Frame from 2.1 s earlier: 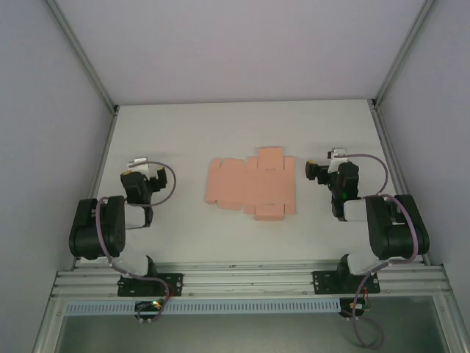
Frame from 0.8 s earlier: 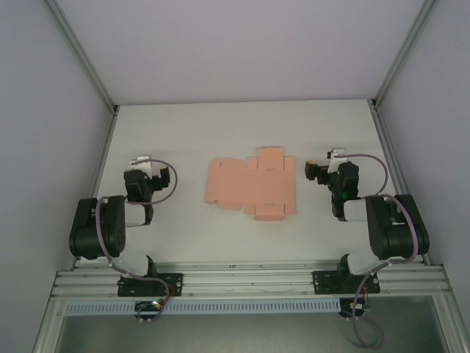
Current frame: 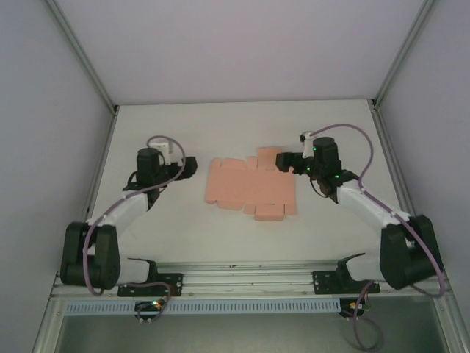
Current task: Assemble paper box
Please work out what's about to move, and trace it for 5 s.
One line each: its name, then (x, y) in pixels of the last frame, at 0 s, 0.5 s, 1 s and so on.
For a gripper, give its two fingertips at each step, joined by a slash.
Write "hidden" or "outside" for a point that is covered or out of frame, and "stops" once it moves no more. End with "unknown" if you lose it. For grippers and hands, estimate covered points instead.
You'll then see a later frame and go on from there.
pink cardboard box: (253, 184) (252, 183) (250, 180) (249, 169) (246, 152) (245, 147) (245, 162) (245, 182) (245, 198) stops
robot's left gripper: (170, 160)/(193, 157) (197, 172)/(216, 169) (213, 172)/(224, 171) (214, 159)/(215, 159) (209, 147)/(209, 147) (207, 145)/(207, 146) (178, 156)/(197, 152) (192, 163)/(213, 159) (221, 145)/(241, 144) (225, 160)/(245, 157) (239, 160)/(246, 158)
robot's right gripper: (278, 155)/(298, 153) (264, 177)/(281, 179) (262, 174)/(278, 175) (276, 167)/(294, 168) (287, 167)/(297, 167) (283, 159)/(285, 159) (283, 166)/(283, 166) (274, 172)/(274, 172) (267, 170)/(267, 170) (264, 164)/(264, 164) (265, 167)/(265, 167)

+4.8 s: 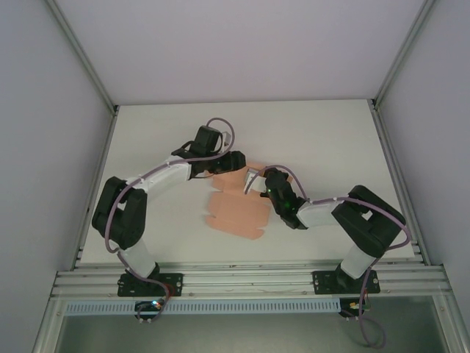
pink cardboard box: (245, 197) (242, 197) (243, 195) (243, 194) (243, 194) (247, 196) (246, 197) (246, 187) (250, 185) stops
robot's left gripper: (233, 163)/(245, 160) (242, 158)/(245, 157) (205, 167)/(224, 164) (185, 186)/(207, 181) (205, 178)/(226, 177) (217, 180)/(236, 182) (214, 176)/(238, 181) (178, 160)/(201, 156) (193, 171)/(213, 168) (211, 167)/(228, 170) (224, 168)/(233, 170)
robot's right gripper: (265, 167)/(265, 167) (265, 168)/(265, 168) (269, 168)/(269, 168) (271, 168)/(271, 168) (270, 168)/(270, 168) (270, 169)/(270, 169) (272, 170)/(272, 170) (266, 155)/(266, 155) (264, 155)/(264, 155) (262, 156)/(262, 156) (261, 159)/(261, 159)

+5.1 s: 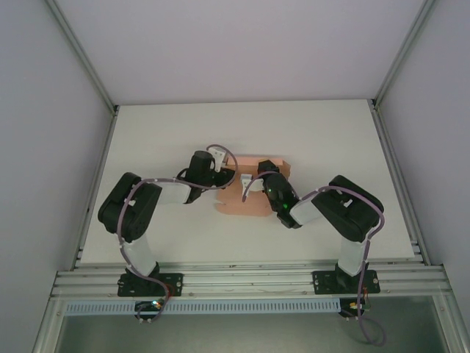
pink cardboard box: (251, 183) (248, 184) (244, 184) (243, 186) (247, 193) (248, 196) (247, 194) (245, 193) stops
robot's left gripper: (226, 166)/(234, 169) (230, 161)/(231, 162) (227, 161)/(228, 161) (226, 162)/(227, 162) (237, 169)/(238, 170) (239, 170)/(240, 171) (237, 168)/(241, 169) (230, 165)/(230, 165) (225, 165)/(226, 166) (228, 168)/(229, 168) (228, 168)/(229, 168)
robot's right gripper: (262, 160)/(262, 160) (263, 160)/(263, 160) (261, 161)/(261, 161) (263, 175)/(269, 157) (259, 157)/(279, 136) (253, 168)/(271, 149) (254, 169)/(271, 149) (271, 159)/(296, 145) (281, 180)/(305, 167) (289, 164)/(314, 158) (279, 165)/(301, 155)

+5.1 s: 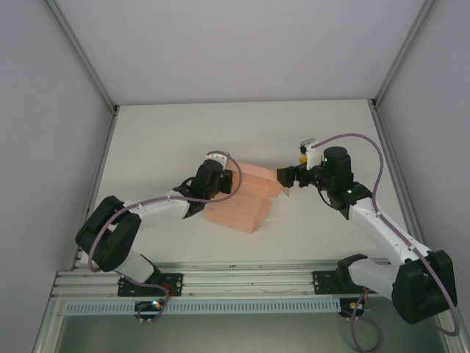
robot's right gripper: (277, 167)/(298, 157) (265, 171)/(288, 162) (278, 168)/(304, 162) (286, 184)/(312, 179) (275, 173)/(300, 166) (281, 178)/(307, 172) (278, 179)/(302, 174) (263, 171)/(286, 165) (267, 175)/(291, 167) (287, 180)/(309, 170) (267, 175)/(281, 167)

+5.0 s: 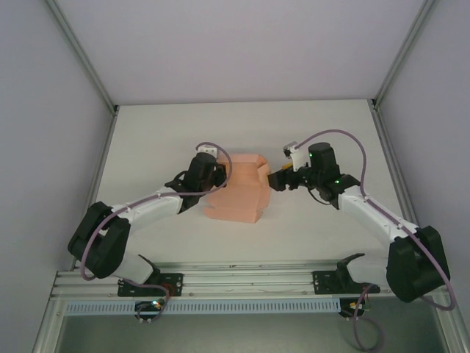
pink cardboard box: (237, 186) (242, 183) (251, 176) (251, 179) (252, 182) (253, 178) (253, 172) (254, 173) (253, 178) stops
robot's right gripper: (267, 175)/(281, 166) (258, 171)/(265, 167) (270, 158)/(270, 158) (265, 163)/(273, 161) (266, 160)/(273, 157) (269, 155)/(270, 155) (271, 143)/(271, 143) (267, 152)/(273, 150) (265, 156)/(274, 152) (262, 159)/(273, 154) (264, 160)/(270, 157)

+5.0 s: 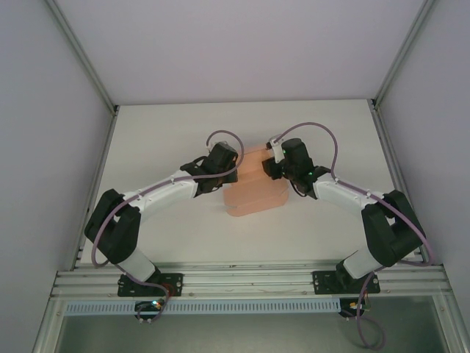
pink cardboard box: (254, 181) (259, 175) (263, 172) (259, 178) (240, 190) (233, 207) (237, 201) stops
robot's left gripper: (229, 168)/(230, 167) (233, 163)/(234, 163) (238, 161)/(239, 161) (232, 166)/(233, 166) (230, 165)/(231, 166) (239, 181)/(239, 182) (244, 185)/(244, 186) (247, 177)/(247, 188) (252, 164)/(253, 190) (212, 126)/(237, 146) (161, 184)/(190, 185)
robot's right gripper: (264, 160)/(270, 157) (274, 149)/(275, 149) (280, 145)/(281, 145) (260, 160)/(279, 152) (292, 152)/(320, 147) (320, 170)/(347, 174) (319, 173)/(346, 177) (317, 173)/(344, 177) (307, 175)/(332, 176) (258, 181)/(277, 169) (248, 188)/(252, 184)

